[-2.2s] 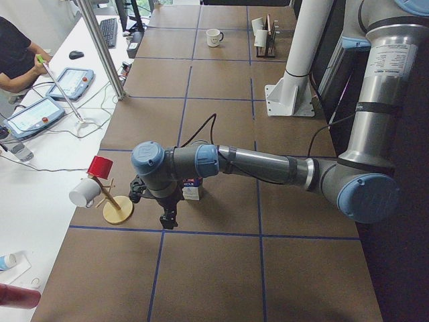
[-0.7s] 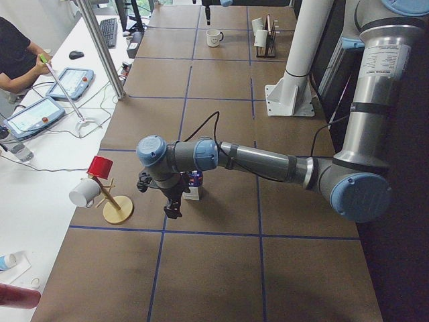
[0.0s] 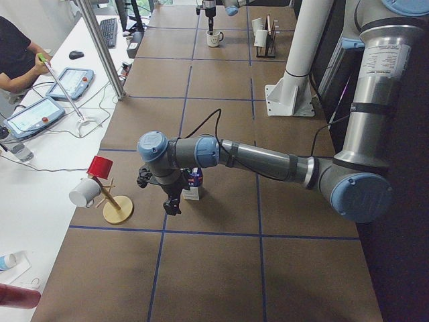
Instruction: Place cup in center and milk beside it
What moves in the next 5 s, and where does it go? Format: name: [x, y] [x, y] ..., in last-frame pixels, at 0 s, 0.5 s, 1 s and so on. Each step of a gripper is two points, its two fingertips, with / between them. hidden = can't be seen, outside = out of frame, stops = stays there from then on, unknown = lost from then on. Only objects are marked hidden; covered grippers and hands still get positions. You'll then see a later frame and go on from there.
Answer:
white mug with dark handle: [214, 38] [208, 47] [201, 62] [194, 85] [194, 87] stops
blue and white milk carton: [191, 182] [191, 182] [191, 182] [191, 182] [191, 182] [191, 182] [189, 177] [187, 168] [185, 157] [189, 133] [192, 109]
robot's left gripper: [179, 213]/[188, 191] [179, 210]/[187, 188] [178, 206]/[187, 184] [177, 200]/[186, 180] [175, 184]/[183, 164] [183, 172]/[188, 153] [187, 177]/[192, 159] [191, 181]/[196, 164] [183, 144]/[185, 137] [195, 96]/[196, 91] [194, 91]/[196, 86]
robot's right gripper: [212, 41]/[213, 38] [210, 42]/[210, 41] [200, 65]/[201, 65] [195, 84]/[195, 84] [193, 81]/[196, 79] [187, 42]/[192, 38] [192, 36]/[195, 33] stops

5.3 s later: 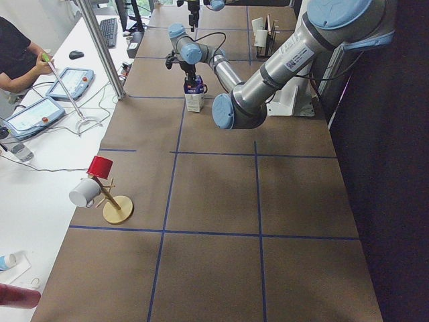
robot's left gripper: [194, 88]/[195, 83] [192, 88]/[195, 77] [186, 85]/[189, 73] [176, 115]/[183, 101] [153, 184]/[167, 166] [146, 223]/[161, 201] [149, 225]/[161, 201] [150, 224]/[162, 200] [152, 217]/[163, 193] [152, 215]/[164, 192] [157, 216]/[168, 193]
robot's right gripper: [194, 37]/[197, 33] [194, 37]/[197, 33] [194, 36]/[197, 33] [192, 24]/[195, 21] [197, 8]/[198, 4] [204, 2]/outside stops

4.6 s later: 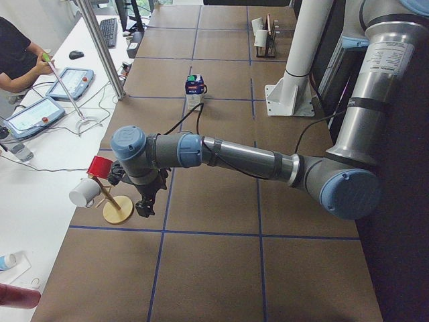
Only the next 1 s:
robot's left gripper: [153, 214]/[164, 191] [157, 218]/[169, 195] [162, 224]/[172, 200]

